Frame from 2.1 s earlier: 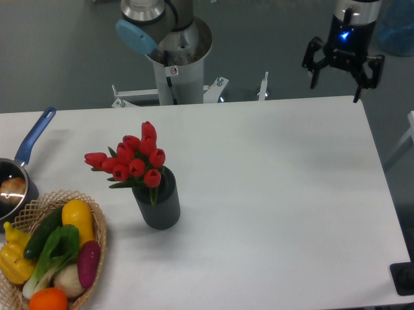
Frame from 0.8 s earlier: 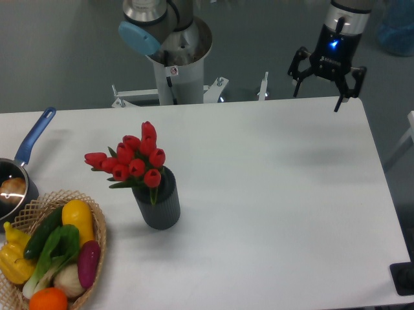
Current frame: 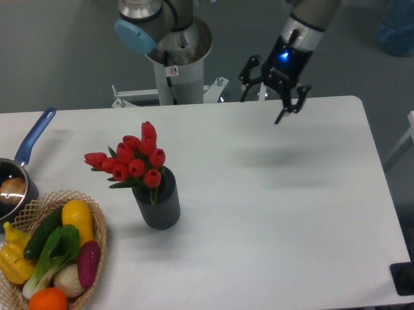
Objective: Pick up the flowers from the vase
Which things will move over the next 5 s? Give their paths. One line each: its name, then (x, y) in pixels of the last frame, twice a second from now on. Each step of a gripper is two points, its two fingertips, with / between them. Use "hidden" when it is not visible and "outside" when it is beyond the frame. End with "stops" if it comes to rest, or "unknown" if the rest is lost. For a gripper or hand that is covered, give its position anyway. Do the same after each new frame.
gripper: (272, 123)/(241, 103) (233, 138)/(204, 114) (207, 142)/(181, 116) (198, 153)/(174, 125) (189, 162)/(165, 134) (181, 168)/(158, 138) (174, 171)/(152, 141) (170, 175)/(148, 145) (171, 179)/(149, 149) (166, 182)/(144, 152) (165, 182)/(143, 151)

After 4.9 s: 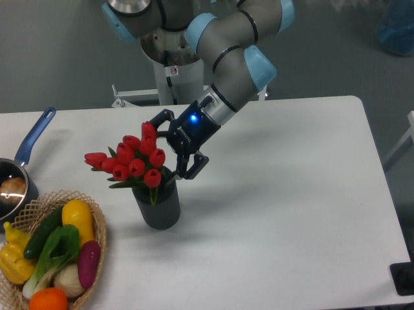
bouquet of red tulips: (135, 164) (135, 164) (134, 164) (133, 165) (136, 168) (140, 168) (136, 161) (133, 153) (132, 147) (133, 137) (137, 125)
gripper: (165, 182)/(143, 151) (158, 183)/(139, 156) (153, 184)/(135, 158) (154, 183)/(139, 162) (158, 182)/(145, 166) (162, 182)/(149, 165) (159, 175)/(146, 158) (153, 168)/(139, 151) (150, 162)/(136, 147) (154, 153)/(139, 137) (155, 140)/(140, 125)

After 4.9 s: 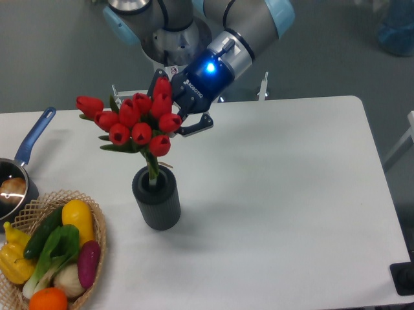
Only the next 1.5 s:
bouquet of red tulips: (136, 126) (145, 113) (162, 102) (228, 94)
gripper: (155, 142)/(140, 127) (160, 127)/(144, 111) (171, 117)/(154, 101) (235, 108)/(216, 95)

